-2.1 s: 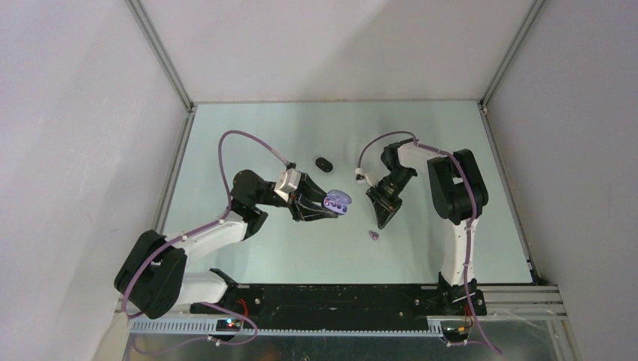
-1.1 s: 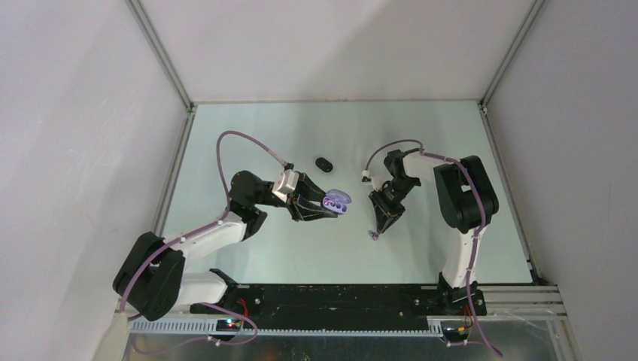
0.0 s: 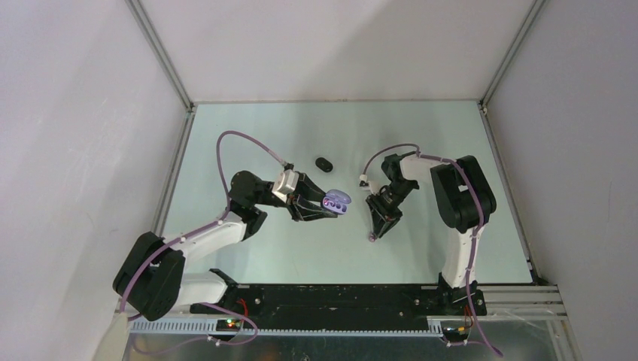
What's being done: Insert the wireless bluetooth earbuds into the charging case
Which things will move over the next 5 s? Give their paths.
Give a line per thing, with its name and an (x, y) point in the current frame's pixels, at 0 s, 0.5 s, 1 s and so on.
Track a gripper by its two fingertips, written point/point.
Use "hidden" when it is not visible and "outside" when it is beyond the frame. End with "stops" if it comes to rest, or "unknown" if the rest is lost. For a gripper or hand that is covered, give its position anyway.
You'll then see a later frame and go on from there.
lavender charging case: (336, 201) (337, 202) (338, 204) (342, 208) (347, 208) (350, 210) (351, 214) (352, 217) stops
purple earbud: (372, 237) (373, 225) (375, 209) (380, 191) (379, 188) (373, 194) (365, 211) (360, 222) (357, 225) stops
robot's left gripper: (339, 205)/(337, 214) (339, 205)/(337, 214) (339, 205)/(337, 214) (344, 211)/(342, 221) (348, 214)/(346, 222) (350, 214)/(349, 222) (351, 219)/(349, 227) (351, 220)/(349, 228) stops
robot's right gripper: (375, 237)/(378, 236) (370, 236)/(370, 236) (372, 222)/(373, 222) (386, 191)/(386, 191) (385, 187)/(386, 186) (379, 191)/(380, 189) (368, 212)/(369, 210) (362, 224)/(362, 222) stops

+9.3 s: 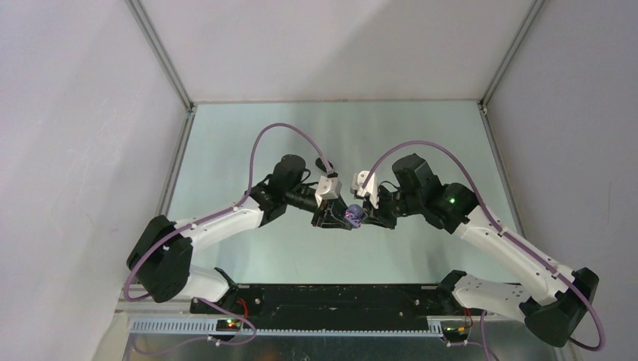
lavender charging case: (355, 215) (355, 215) (354, 219) (352, 220) (354, 205) (358, 174) (363, 154) (369, 161) (374, 167) stops
robot's left gripper: (354, 219)/(352, 227) (354, 219)/(352, 227) (353, 221)/(351, 229) (354, 222)/(352, 230) (352, 204)/(353, 212) (346, 163)/(349, 168) (363, 161)/(367, 162) (370, 164)/(376, 164) (372, 169)/(385, 169) (369, 169)/(388, 169) (355, 170)/(376, 171)
robot's right gripper: (361, 221)/(361, 219) (368, 215)/(369, 209) (360, 213)/(361, 208) (361, 221)/(362, 215) (375, 202)/(382, 189) (393, 183)/(410, 167) (406, 176)/(425, 163) (405, 176)/(424, 163) (399, 180)/(417, 166) stops

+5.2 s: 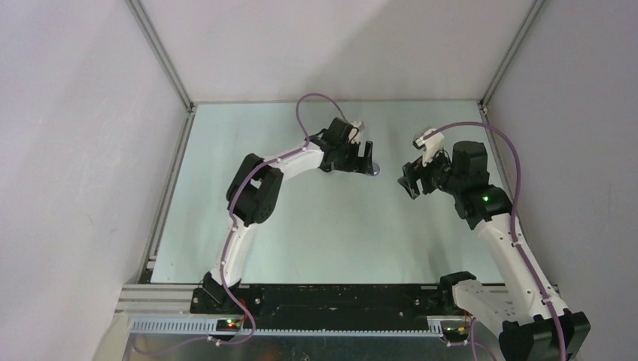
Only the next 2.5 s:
robot's left gripper: (351, 170)/(372, 172) (329, 142)/(351, 151) (260, 133)/(284, 149) (174, 175)/(214, 182) (182, 202)/(219, 205) (182, 202)/(218, 203)
robot's right gripper: (399, 179)/(418, 165) (400, 179)/(422, 162) (399, 176)/(425, 158) (406, 169)/(438, 151) (421, 193)/(455, 172) (412, 200)/(442, 180)

